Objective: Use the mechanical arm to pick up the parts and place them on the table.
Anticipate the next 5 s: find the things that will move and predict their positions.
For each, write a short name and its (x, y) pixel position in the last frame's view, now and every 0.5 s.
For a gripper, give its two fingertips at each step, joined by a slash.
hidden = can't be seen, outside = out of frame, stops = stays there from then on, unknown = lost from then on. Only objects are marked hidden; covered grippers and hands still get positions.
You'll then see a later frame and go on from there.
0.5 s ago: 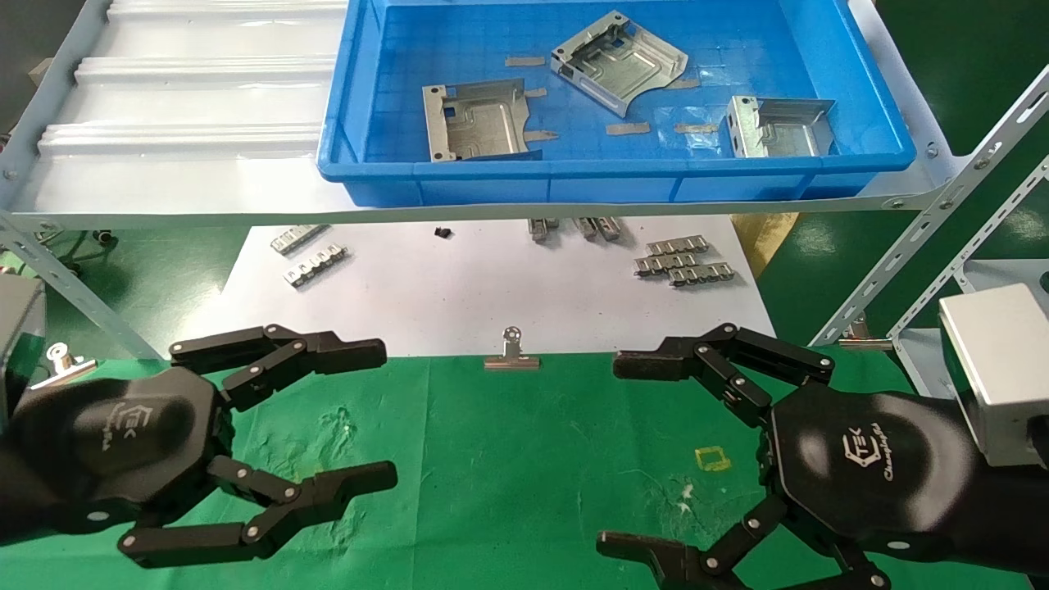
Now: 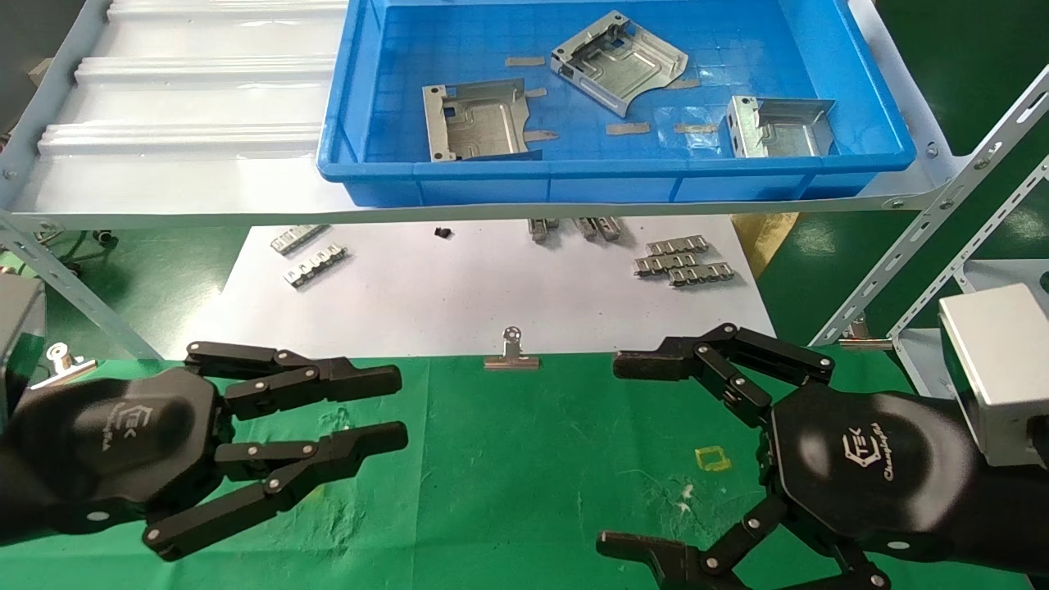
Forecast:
silver metal bracket: (618, 62) (618, 62) (618, 62) (618, 62) (618, 62) (618, 62) (618, 62) (618, 62) (622, 58) (629, 122) (636, 203)
blue plastic bin: (610, 92) (610, 92) (610, 92) (610, 92) (610, 92) (610, 92) (610, 92) (610, 92) (624, 79) stops
robot's left gripper: (357, 440)/(354, 392) (360, 420)/(359, 409) (360, 418)/(359, 411) (360, 418)/(359, 411) (360, 418)/(359, 411) (360, 419)/(359, 410) (359, 429)/(357, 401) (349, 463)/(344, 375) (337, 483)/(333, 363) stops
robot's right gripper: (603, 564)/(611, 414) (603, 564)/(611, 414) (603, 564)/(611, 414) (594, 533)/(605, 388) (520, 199)/(559, 114) (527, 105)/(575, 52) (541, 96)/(589, 55) (543, 103)/(573, 78) (551, 86)/(561, 77) (510, 47)/(515, 40) (536, 118)/(539, 108)

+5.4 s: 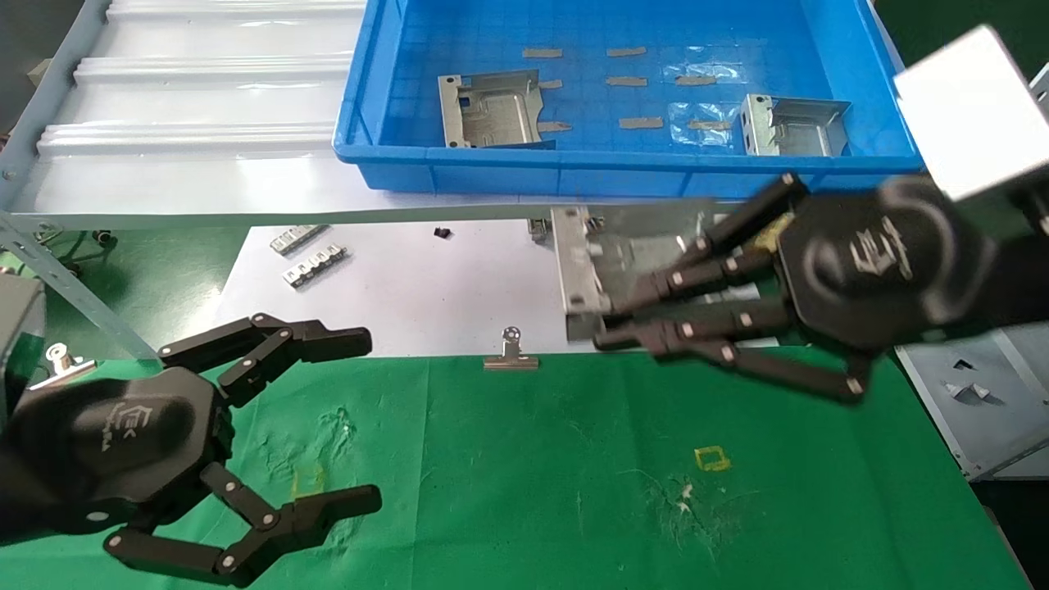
silver metal bracket: (643, 267) (711, 397) (744, 467) (729, 450) (718, 458) stops
robot's right gripper: (612, 306)/(611, 293) (691, 491)/(689, 479) (726, 546)/(723, 536) (716, 523)/(713, 515) (713, 515)/(709, 505) (696, 497)/(688, 465) (672, 480)/(666, 413) (646, 498)/(641, 411) (606, 505)/(609, 408) (591, 512)/(599, 402) (596, 539)/(605, 406)

